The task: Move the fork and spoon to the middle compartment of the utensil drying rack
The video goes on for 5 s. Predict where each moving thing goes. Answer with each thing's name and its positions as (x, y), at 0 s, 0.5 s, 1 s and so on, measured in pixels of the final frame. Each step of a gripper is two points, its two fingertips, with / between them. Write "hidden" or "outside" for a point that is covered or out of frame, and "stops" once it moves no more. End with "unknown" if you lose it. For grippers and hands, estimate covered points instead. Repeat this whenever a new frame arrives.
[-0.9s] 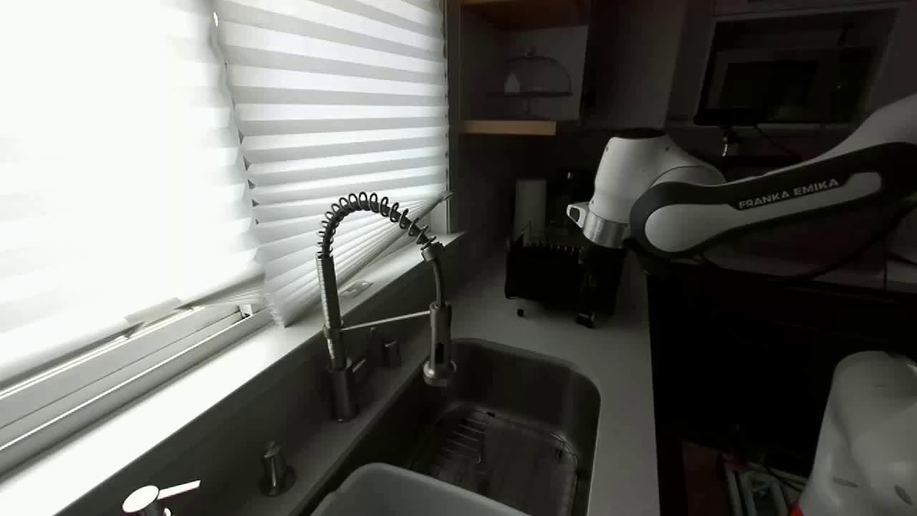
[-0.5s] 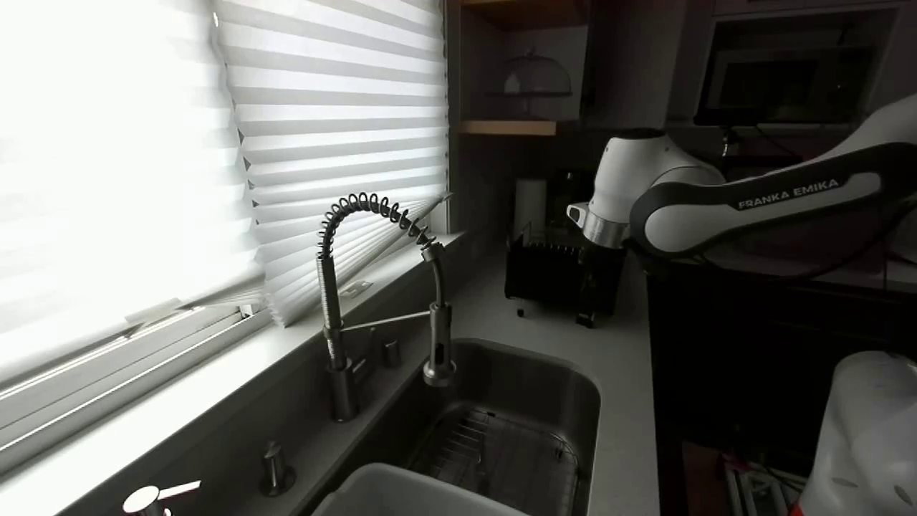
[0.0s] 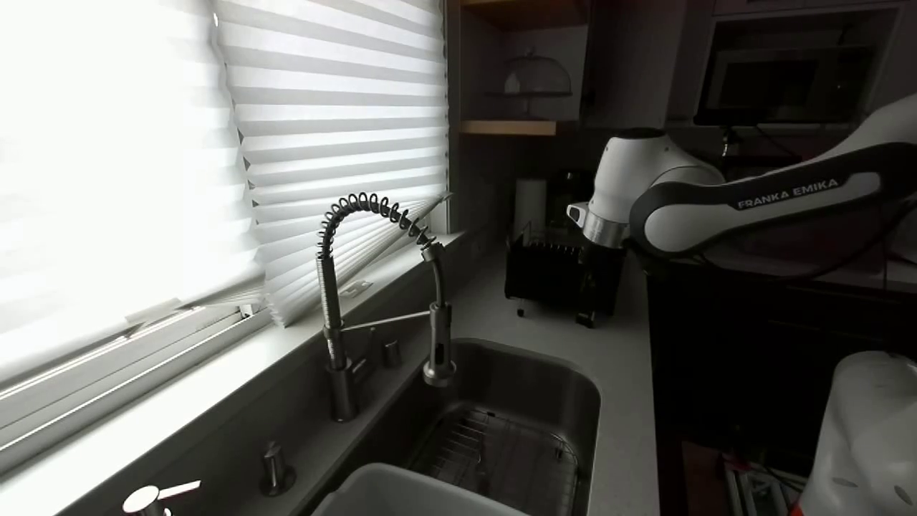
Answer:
metal fork: (526, 241) (526, 241) (526, 241) (526, 241) (526, 241) (526, 241) (526, 241) (526, 241) (524, 239) (523, 231) (525, 222)
metal spoon: (523, 242) (523, 242) (523, 242) (523, 242) (523, 242) (523, 242) (523, 242) (523, 242) (521, 240) (520, 233) (522, 223)
gripper: (589, 296)/(581, 322) (564, 265)/(540, 281) (539, 241)/(508, 246) (537, 229)/(506, 232) (529, 233)/(499, 236) (522, 240)/(494, 244) (513, 244)/(502, 246) (511, 242)/(508, 243) (511, 235)/(508, 235) (513, 212)/(510, 212) (519, 196)/(516, 196)

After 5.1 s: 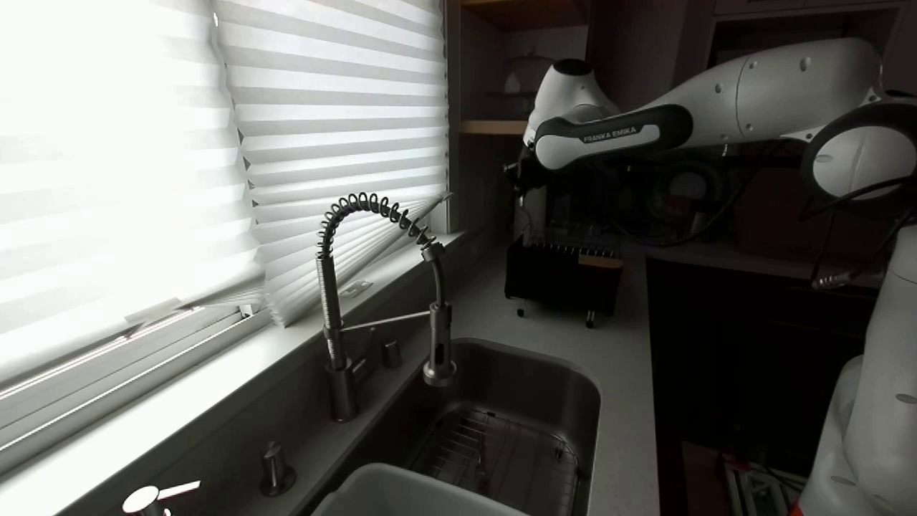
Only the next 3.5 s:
metal fork: (526, 219) (532, 224) (540, 231) (542, 237) (540, 243) stops
metal spoon: (523, 221) (529, 226) (538, 233) (539, 238) (537, 244) stops
gripper: (522, 196)/(519, 196) (533, 203)/(530, 203) (541, 209)/(539, 209) (542, 227)/(539, 227) (544, 236)/(541, 236) (544, 241)/(541, 241) (550, 241)/(534, 240) (562, 226)/(531, 225)

